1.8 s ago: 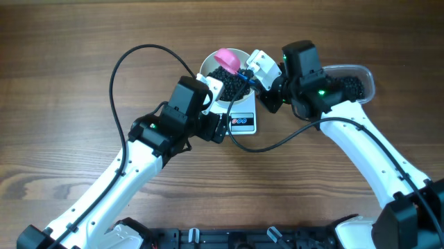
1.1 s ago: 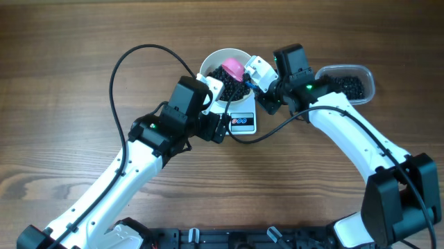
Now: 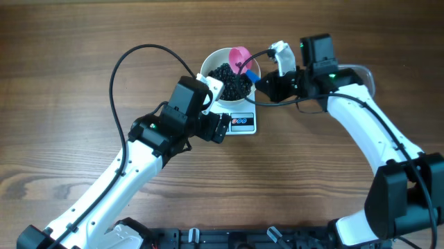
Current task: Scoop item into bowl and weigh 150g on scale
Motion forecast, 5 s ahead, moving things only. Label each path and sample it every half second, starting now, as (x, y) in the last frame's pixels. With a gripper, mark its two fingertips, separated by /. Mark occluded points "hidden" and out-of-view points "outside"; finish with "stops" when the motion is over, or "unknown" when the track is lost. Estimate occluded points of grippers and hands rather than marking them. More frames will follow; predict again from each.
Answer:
pink scoop with blue handle: (244, 64) (262, 34) (277, 30) (335, 59) (351, 42) (261, 28) (231, 53) (230, 66) (231, 74) (238, 71) (238, 72)
right gripper: (254, 84)/(257, 80) (273, 62)/(279, 57) (286, 57)/(291, 53) (339, 79)/(344, 76) (353, 65)/(358, 63) (272, 55)/(277, 51) (244, 74)/(248, 70) (243, 80)/(245, 76) (243, 81)/(245, 77) (248, 77)/(250, 72) (247, 78)/(248, 73)

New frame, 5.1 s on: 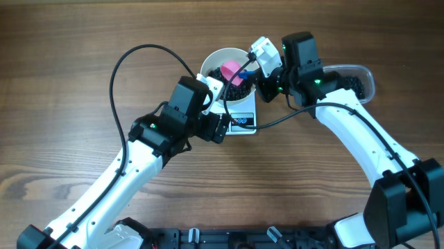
pink scoop with blue handle: (237, 73) (285, 34) (333, 11) (357, 7) (287, 39) (240, 62) (231, 73) (229, 69) (245, 49) (312, 31) (354, 46)
right gripper: (246, 78)/(248, 73) (299, 48)/(302, 43) (345, 26)/(350, 21) (365, 18)/(371, 14) (299, 48)/(302, 43) (253, 70)/(255, 65) (242, 78)/(243, 73) (241, 75)/(242, 70) (258, 58)/(260, 53) (323, 44)/(326, 39) (363, 57)/(366, 53)

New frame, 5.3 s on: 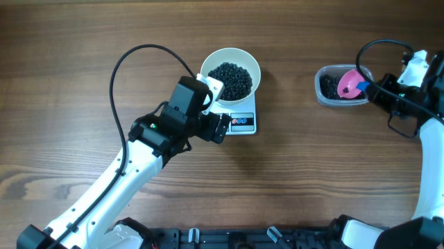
pink scoop with blue handle: (355, 85) (356, 90) (356, 95) stops
right gripper: (365, 91)/(368, 86) (362, 96)/(378, 99) (362, 102)/(387, 104) (365, 139)/(383, 113) (364, 133)/(397, 129) (348, 115)/(391, 118) (325, 122)/(366, 114) (321, 125)/(361, 122) stops

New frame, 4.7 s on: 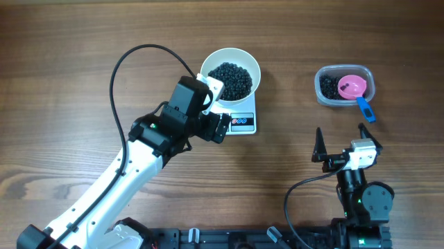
left gripper: (182, 101)/(226, 115) (182, 101)/(226, 115) (182, 101)/(226, 115) (182, 100)/(227, 114) (171, 94)/(218, 105) (122, 89)/(172, 90) (114, 113)/(160, 113) (109, 128)/(151, 128) (111, 129)/(153, 129) (115, 130)/(155, 130) (111, 130)/(152, 130)

